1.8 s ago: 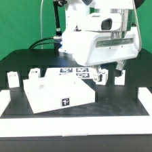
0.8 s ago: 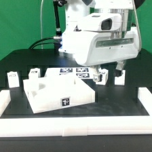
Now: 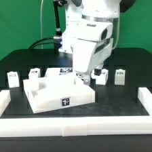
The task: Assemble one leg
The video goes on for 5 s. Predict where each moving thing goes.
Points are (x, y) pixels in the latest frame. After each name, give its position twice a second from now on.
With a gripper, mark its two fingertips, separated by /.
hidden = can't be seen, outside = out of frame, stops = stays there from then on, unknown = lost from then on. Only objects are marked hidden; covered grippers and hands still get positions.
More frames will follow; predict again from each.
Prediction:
white square tabletop: (58, 91) (58, 91) (58, 91) (58, 91) (58, 91) (58, 91) (53, 90) (52, 91) (69, 95) (85, 100) (99, 102)
robot gripper: (87, 84)/(97, 75) (70, 80)/(73, 71) (62, 81)/(62, 71) (54, 76)/(54, 68) (56, 81)/(55, 72) (58, 86)/(57, 76) (57, 81)/(57, 79) (57, 82)/(57, 80) (76, 85)/(76, 83) (94, 88)/(94, 86) (107, 90)/(106, 88)

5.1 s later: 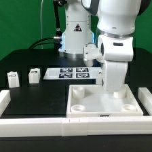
white square tabletop: (102, 102) (106, 103) (110, 103) (113, 104) stops
robot gripper: (110, 90)/(109, 88) (112, 90)/(111, 88) (114, 91)/(114, 88) (116, 92)/(115, 87) (115, 95)/(114, 85) (113, 89)/(114, 79) (108, 80)/(114, 69) (102, 72)/(114, 60) (99, 68)/(127, 67) (103, 68)/(131, 68) (105, 68)/(132, 69)

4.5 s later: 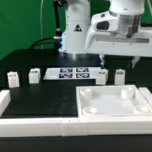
white table leg with tags: (120, 77) (120, 77) (120, 77) (120, 77) (120, 77) (120, 77) (121, 77) (122, 77) (124, 61) (126, 62) (129, 59)
robot gripper: (103, 68)/(131, 68) (105, 68)/(132, 69) (108, 69)/(134, 69) (108, 70)/(135, 70) (107, 72)/(133, 73) (107, 74)/(132, 74) (115, 74)/(125, 74) (116, 74)/(125, 74) (118, 59)/(128, 59) (119, 60)/(131, 60) (122, 57)/(136, 56)

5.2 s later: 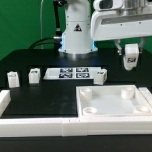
white table leg with tags: (131, 57) (136, 61) (140, 66) (144, 72) (146, 79) (146, 81) (145, 84) (144, 88) (143, 91) (143, 93) (146, 94)
robot gripper: (123, 54)/(139, 53) (127, 60)/(143, 58) (131, 65)/(148, 63) (134, 71)/(151, 68) (136, 78)/(151, 75) (135, 80)/(151, 77) (134, 83)/(151, 80) (133, 86)/(151, 84) (132, 89)/(151, 87) (133, 92)/(151, 90) (127, 93)/(151, 89)

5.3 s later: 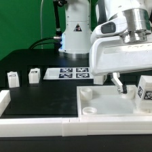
white table leg with tags: (146, 94) (146, 94) (146, 94) (146, 94) (145, 94) (144, 94) (143, 94) (143, 94) (145, 95) stops
robot gripper: (124, 93)/(151, 89) (128, 87)/(151, 82) (128, 88)/(151, 82) (128, 89)/(151, 82) (133, 90)/(151, 84) (136, 89)/(151, 86) (133, 87)/(151, 88) (136, 84)/(150, 91) (134, 82)/(151, 94) (127, 86)/(151, 91) (128, 88)/(151, 90)

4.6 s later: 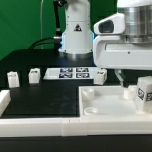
robot gripper: (125, 87)/(151, 90) (128, 88)/(151, 90) (132, 89)/(151, 90) (135, 90)/(151, 89) (136, 87)/(151, 91) (141, 84)/(151, 93) (137, 84)/(151, 95) (130, 89)/(151, 90) (134, 93)/(151, 89) (138, 93)/(151, 90) (135, 91)/(151, 92)

